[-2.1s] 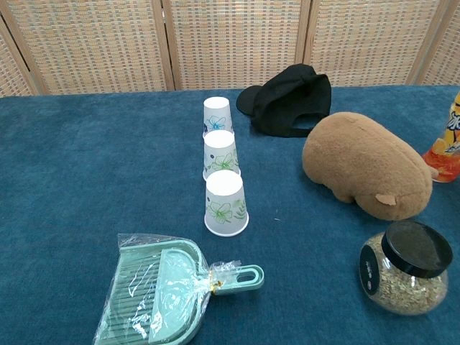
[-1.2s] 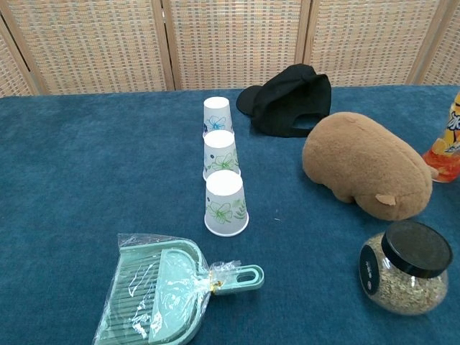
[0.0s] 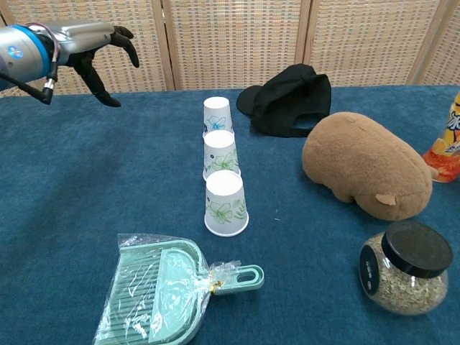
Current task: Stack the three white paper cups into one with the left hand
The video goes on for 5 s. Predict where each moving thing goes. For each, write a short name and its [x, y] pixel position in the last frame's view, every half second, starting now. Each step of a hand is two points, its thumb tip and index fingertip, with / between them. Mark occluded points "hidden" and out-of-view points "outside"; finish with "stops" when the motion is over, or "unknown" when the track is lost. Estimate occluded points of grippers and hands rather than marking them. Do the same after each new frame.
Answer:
white paper cup with blue flower print: [218, 120] [218, 120] [218, 120] [218, 120] [218, 120] [215, 121] [213, 120] [214, 112] [217, 89] [197, 79] [175, 95]
left robot hand: [119, 105]/[137, 65] [177, 111]/[190, 78] [206, 109]/[217, 80] [209, 119]/[222, 88] [210, 127]/[224, 98] [206, 126]/[220, 99] [203, 123]/[215, 98] [203, 115]/[214, 91] [203, 91]/[216, 66] [179, 79]/[199, 54] [156, 95]/[180, 71]

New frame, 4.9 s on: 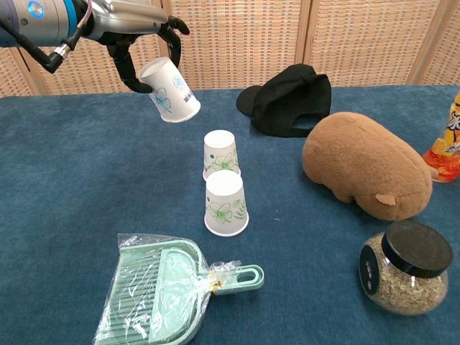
white paper cup with blue flower print: [170, 91] [198, 113] [215, 136] [220, 151] [221, 155] [221, 155] [221, 155] hidden [218, 152] [218, 158] [218, 158]
white paper cup with green flower print: [226, 203] [226, 203] [226, 203] [226, 203] [226, 203] [226, 203] [223, 199] [219, 157] [210, 116] [221, 138] [218, 137]
left robot hand: [150, 91]/[175, 67] [180, 114]/[201, 88] [195, 132]/[221, 103] [192, 124]/[230, 81] [180, 157]/[225, 115] [194, 192]/[237, 154] [202, 197]/[235, 166] [201, 157]/[227, 128] [193, 116]/[213, 86] [196, 111]/[220, 80] [195, 114]/[220, 85]

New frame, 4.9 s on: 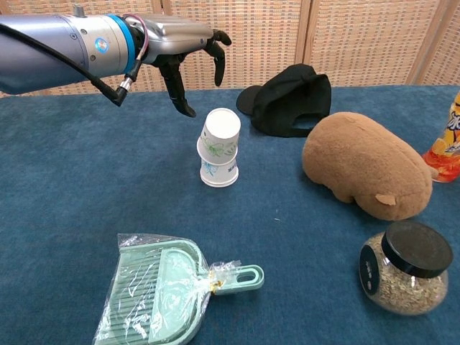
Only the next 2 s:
white paper cup with green flower print: [218, 137] [218, 137] [218, 137] [218, 146] [218, 152]
left robot hand: [194, 116]/[218, 85] [198, 111]/[229, 88] [200, 126]/[229, 113] [184, 121]/[207, 108] [168, 113]/[198, 81]

